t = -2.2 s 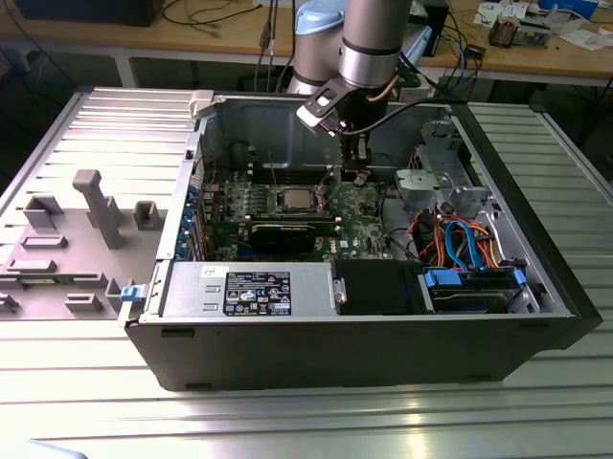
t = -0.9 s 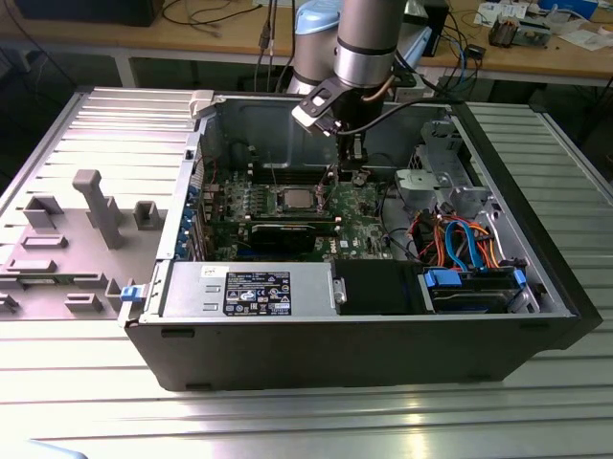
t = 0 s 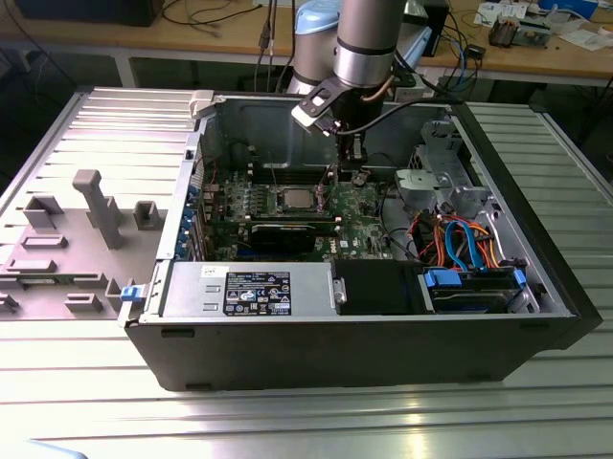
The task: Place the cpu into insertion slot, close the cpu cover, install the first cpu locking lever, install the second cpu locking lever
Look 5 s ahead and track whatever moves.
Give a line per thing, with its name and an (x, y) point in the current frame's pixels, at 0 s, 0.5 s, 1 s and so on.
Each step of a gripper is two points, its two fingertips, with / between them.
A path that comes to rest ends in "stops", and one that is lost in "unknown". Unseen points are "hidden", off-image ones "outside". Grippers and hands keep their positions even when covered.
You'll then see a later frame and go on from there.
metal CPU socket cover: (327, 187) (326, 187) (324, 186) (323, 186) (323, 186) (323, 186) (322, 186) (321, 186) (319, 187) (308, 193) (300, 198)
gripper: (343, 179)/(343, 179) (339, 179)/(339, 179) (336, 179)/(336, 179) (334, 179)/(334, 179) (333, 179)/(333, 179) (333, 179)/(333, 179) (332, 179)/(332, 179) stops

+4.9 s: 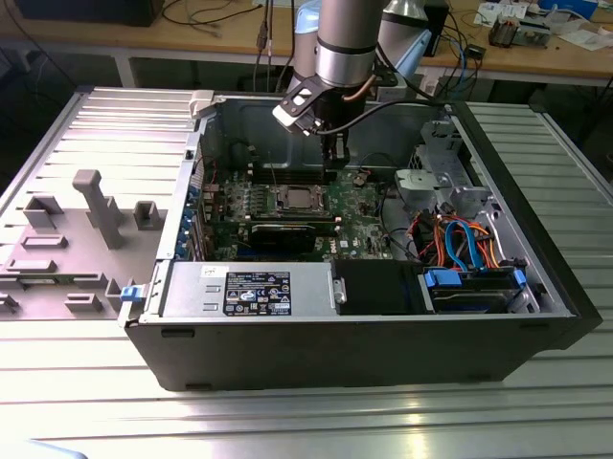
gripper: (328, 179)/(328, 179) (328, 179)/(328, 179) (327, 179)/(327, 179) (325, 179)/(325, 179) (323, 179)/(323, 179) (321, 179)/(321, 179) (308, 182)/(308, 182) (289, 190)/(289, 190) stops

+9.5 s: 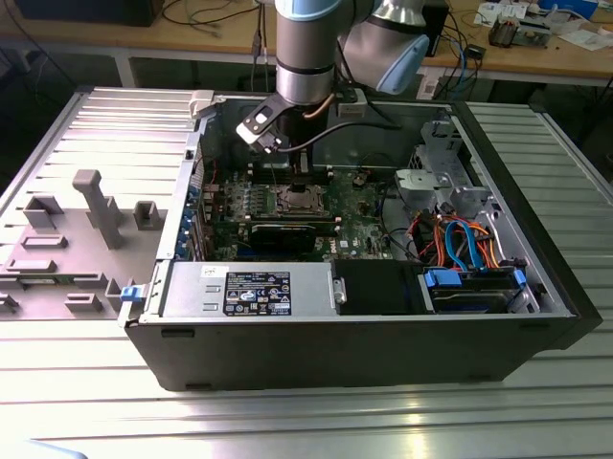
gripper: (297, 191)/(297, 191) (298, 187)/(298, 187) (298, 183)/(298, 183) (298, 178)/(298, 178) stops

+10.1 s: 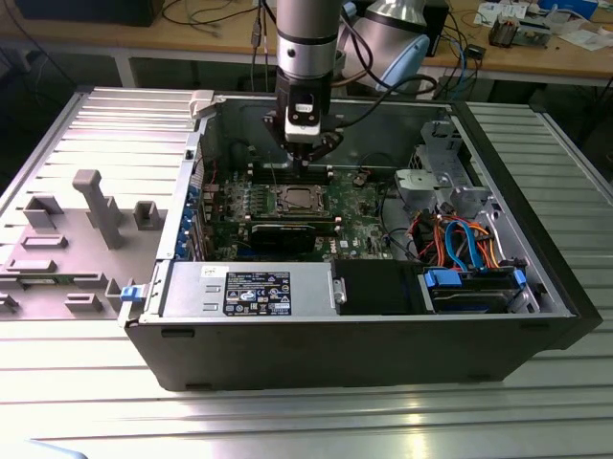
gripper: (299, 173)/(299, 173) (299, 173)/(299, 173) (299, 173)/(299, 173) (299, 173)/(299, 173) (299, 173)/(299, 173) (299, 173)/(299, 173) (299, 173)/(299, 173) (299, 173)/(299, 173) (297, 173)/(296, 173) (292, 172)/(292, 172) (287, 172)/(287, 172)

